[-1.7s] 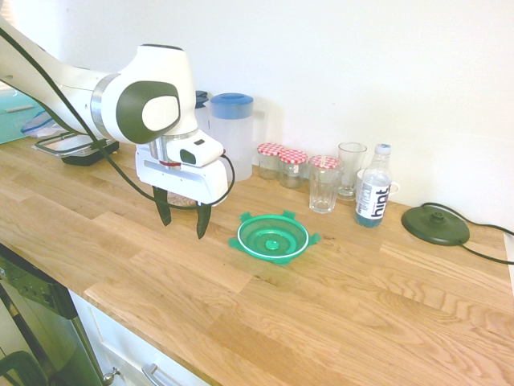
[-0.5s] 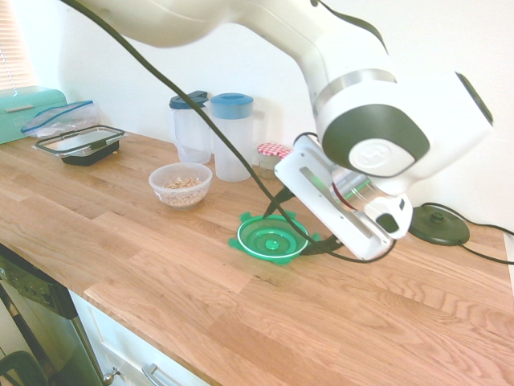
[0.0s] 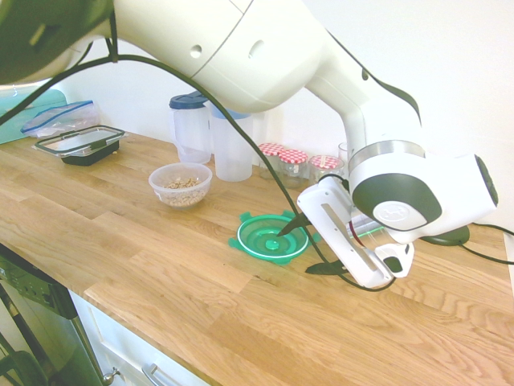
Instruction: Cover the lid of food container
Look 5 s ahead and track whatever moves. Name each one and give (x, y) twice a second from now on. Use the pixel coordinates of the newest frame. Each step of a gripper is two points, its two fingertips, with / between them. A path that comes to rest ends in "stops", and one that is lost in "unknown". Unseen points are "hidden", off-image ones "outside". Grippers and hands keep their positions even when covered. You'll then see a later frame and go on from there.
green round lid: (273, 238) (273, 238) (272, 238) (265, 236) (257, 233) (255, 226) (266, 188) (274, 174) (272, 156) (248, 139) (211, 143)
gripper: (309, 272)/(284, 239) (298, 260)/(276, 230) (293, 259)/(273, 229) (281, 256)/(270, 239) (278, 251)/(274, 245) (278, 251)/(278, 251) (301, 190)/(301, 190) (308, 158)/(308, 158) (295, 127)/(295, 127) (255, 98)/(255, 98) (205, 108)/(205, 108)

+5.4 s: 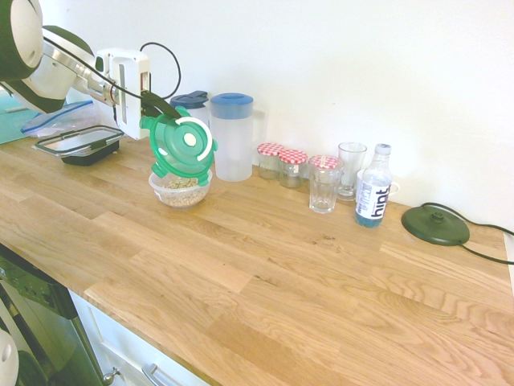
green round lid: (181, 146) (183, 148) (184, 151) (185, 154) (181, 158) (181, 158) (181, 159) (180, 163) (178, 167) (177, 172) (176, 174)
gripper: (179, 115)/(179, 115) (180, 120)/(180, 120) (178, 125)/(178, 125) (178, 128)/(178, 128) (174, 134)/(174, 134) (173, 132)/(173, 132) (173, 133)/(173, 133) (173, 137)/(173, 137) (164, 142)/(164, 145) (148, 141)/(146, 155) (134, 125)/(122, 146)

